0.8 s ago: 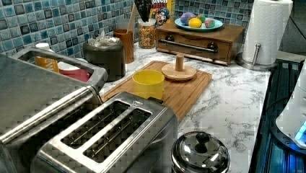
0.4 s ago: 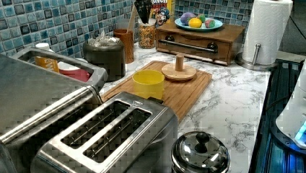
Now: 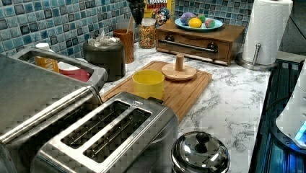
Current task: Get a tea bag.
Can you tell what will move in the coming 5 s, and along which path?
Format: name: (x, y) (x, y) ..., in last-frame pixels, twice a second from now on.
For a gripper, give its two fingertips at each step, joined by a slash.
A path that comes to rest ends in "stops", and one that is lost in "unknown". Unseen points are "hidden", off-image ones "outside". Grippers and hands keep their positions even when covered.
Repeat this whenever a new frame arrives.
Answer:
black robot gripper: (138, 24)/(140, 24) (125, 24)/(128, 24) (115, 18)/(128, 20) (102, 22)/(123, 23) (97, 26)/(118, 26) (102, 30)/(113, 30) (103, 32)/(107, 31) (98, 30)/(100, 30) (104, 21)/(106, 21) (112, 10)/(115, 10) (122, 8)/(125, 8)

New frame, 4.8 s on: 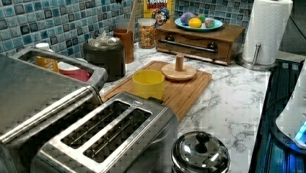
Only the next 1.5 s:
black robot gripper: (118, 3)/(120, 3) (129, 14)/(132, 14) (136, 20)/(139, 20) (136, 19)/(139, 19)

